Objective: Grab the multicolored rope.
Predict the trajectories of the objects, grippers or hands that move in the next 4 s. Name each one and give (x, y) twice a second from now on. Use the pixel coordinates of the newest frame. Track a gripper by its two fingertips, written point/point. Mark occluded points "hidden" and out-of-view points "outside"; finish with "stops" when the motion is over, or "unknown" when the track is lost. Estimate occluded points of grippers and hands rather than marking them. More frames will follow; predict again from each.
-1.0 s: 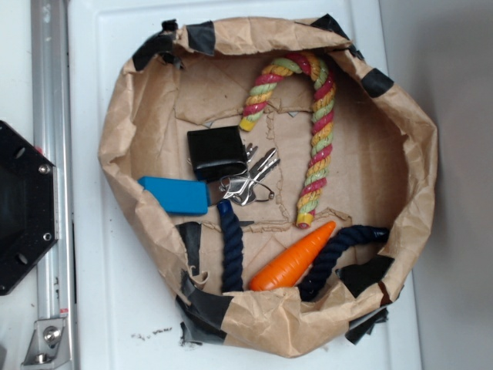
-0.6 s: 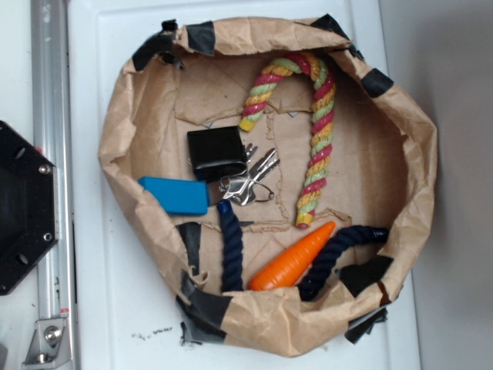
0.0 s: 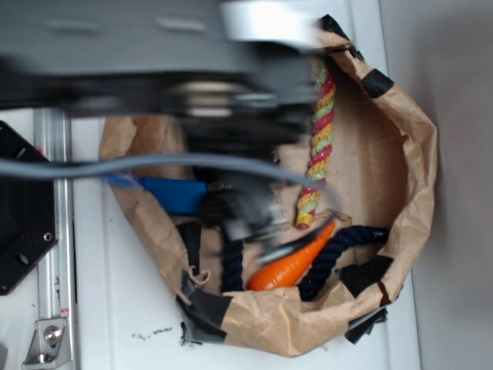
multicolored rope: (302, 123) (302, 123) (302, 123) (303, 126) (302, 126) (306, 128) (306, 126) (290, 128) (293, 113)
robot gripper: (173, 154)/(250, 127) (257, 136)/(324, 101) (270, 129)/(333, 92) (249, 122)/(306, 86) (271, 135)/(325, 97) (307, 164)/(361, 129) (307, 158)/(333, 139) (286, 131)/(310, 116) (293, 96)/(316, 83)

